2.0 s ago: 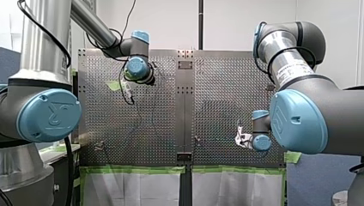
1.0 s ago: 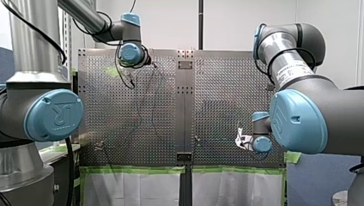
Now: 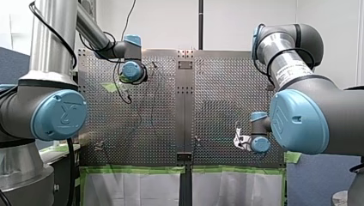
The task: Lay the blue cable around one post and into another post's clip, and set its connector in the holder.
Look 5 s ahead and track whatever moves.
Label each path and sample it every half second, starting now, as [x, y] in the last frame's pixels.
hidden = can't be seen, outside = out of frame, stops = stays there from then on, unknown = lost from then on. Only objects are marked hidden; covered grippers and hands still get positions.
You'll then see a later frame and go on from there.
blue cable with connector: [167, 120] [167, 120] [167, 119] [167, 120] [167, 120] [167, 119] [169, 117] [170, 116] [172, 114] [174, 111] [176, 109]
robot's left gripper: [144, 76] [152, 72] [145, 67] [144, 73] [140, 71] [139, 75] [139, 79] stops
robot's right gripper: [250, 143] [250, 143] [251, 143] [251, 143] [250, 143] [254, 142] [257, 129] [258, 121] [260, 111] [263, 97] [270, 90]

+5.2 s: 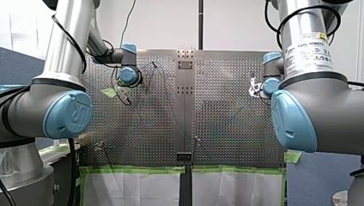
robot's right gripper: [272, 93] [274, 92] [270, 87] [269, 89] [269, 88] [274, 89] [275, 90] [271, 89] [277, 90] [278, 82] [276, 86]

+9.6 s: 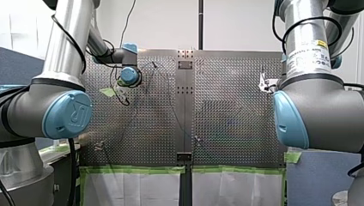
robot's left gripper: [138, 80] [138, 80] [139, 80] [138, 79] [140, 80] [141, 78] [140, 71] [143, 61] [143, 53] [146, 52] [147, 51]

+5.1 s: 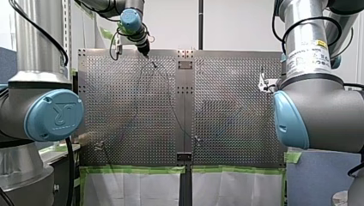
robot's left gripper: [147, 51] [148, 50] [147, 50] [147, 50] [147, 50] [147, 50] [147, 51] [149, 59] [152, 70] [153, 94] [151, 118]

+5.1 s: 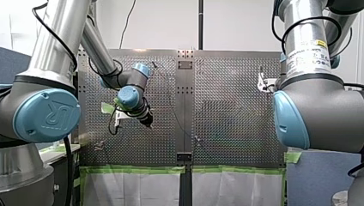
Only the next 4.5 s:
robot's left gripper: [151, 121] [145, 130] [141, 131] [145, 122] [144, 116] [145, 113] stops

